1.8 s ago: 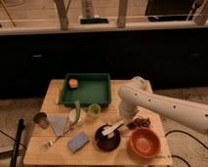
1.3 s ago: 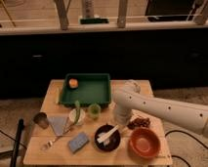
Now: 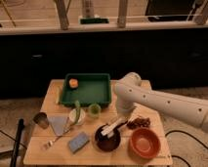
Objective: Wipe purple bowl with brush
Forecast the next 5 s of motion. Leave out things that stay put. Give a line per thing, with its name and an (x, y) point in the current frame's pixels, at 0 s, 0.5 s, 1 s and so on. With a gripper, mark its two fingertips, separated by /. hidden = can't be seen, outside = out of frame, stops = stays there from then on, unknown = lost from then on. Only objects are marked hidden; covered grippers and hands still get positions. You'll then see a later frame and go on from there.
white brush: (112, 127) (113, 127) (114, 127) (115, 126) (108, 129) (112, 133) (115, 129) (114, 127) (115, 132) (114, 133) (110, 131)
robot's right gripper: (122, 121)/(121, 120) (116, 127)/(115, 126) (128, 128)/(127, 127) (126, 121)/(125, 120) (116, 122)/(115, 121) (123, 126)/(122, 125) (128, 122)/(127, 121) (120, 119)/(119, 118) (122, 126)/(121, 125) (131, 125)/(130, 124) (123, 119)/(122, 118)

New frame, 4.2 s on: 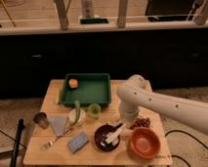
white brush: (115, 134) (112, 132) (109, 130) (111, 129) (115, 128) (111, 129) (110, 133) (115, 133) (113, 131) (110, 133) (109, 133)
robot's right gripper: (127, 127)/(125, 126) (129, 121)/(128, 120) (120, 119)/(119, 118) (122, 127)/(121, 126) (130, 124)/(129, 123) (121, 120)/(120, 119) (117, 126)/(116, 125) (125, 125)/(124, 124) (121, 121)/(120, 121) (118, 124)/(117, 123) (118, 124)/(117, 123)

